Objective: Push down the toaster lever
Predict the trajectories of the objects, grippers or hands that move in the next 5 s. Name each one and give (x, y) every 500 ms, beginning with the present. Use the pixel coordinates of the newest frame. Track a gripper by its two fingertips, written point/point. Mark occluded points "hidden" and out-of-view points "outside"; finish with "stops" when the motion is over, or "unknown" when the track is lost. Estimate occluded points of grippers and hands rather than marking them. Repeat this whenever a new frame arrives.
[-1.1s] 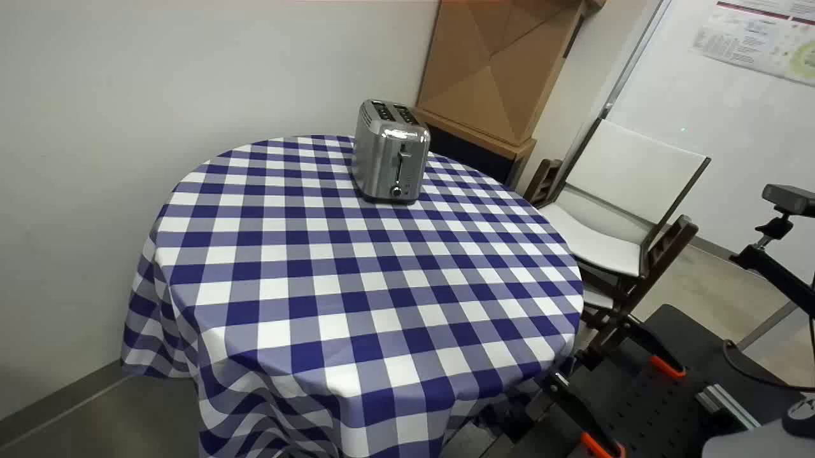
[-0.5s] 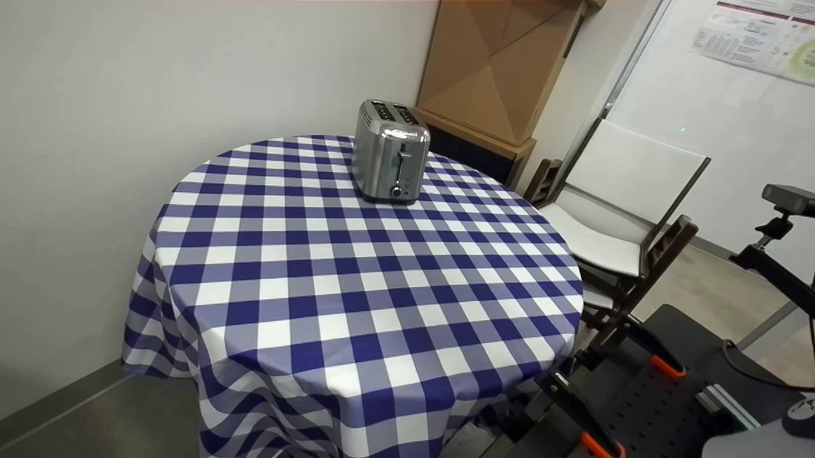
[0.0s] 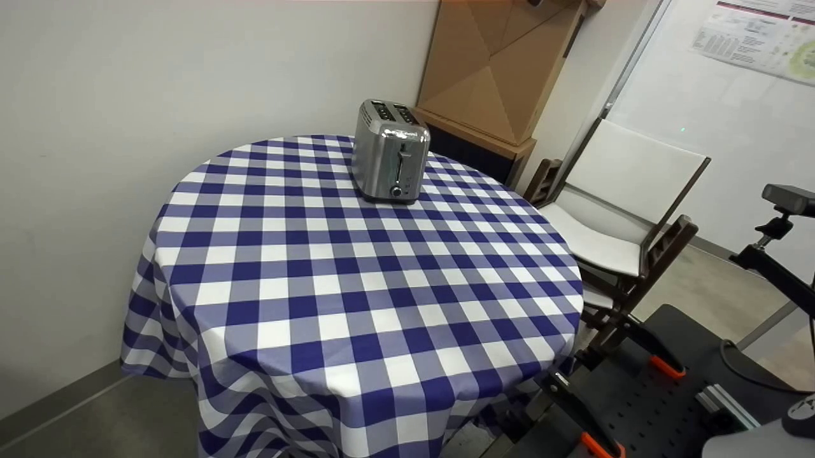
toaster lever: (404, 154) (404, 154) (404, 154) (404, 154) (404, 154) (404, 154) (402, 157) (399, 165) (397, 176) stops
gripper: (531, 4)/outside (494, 18)/(459, 1) (460, 38)/(436, 30) (436, 61)/(433, 60) (428, 99)/(427, 99) (424, 130)/(423, 130) (412, 153)/(412, 153) (401, 163)/(401, 163) (399, 177)/(399, 177) (399, 175)/(399, 175) (400, 136)/(400, 136)

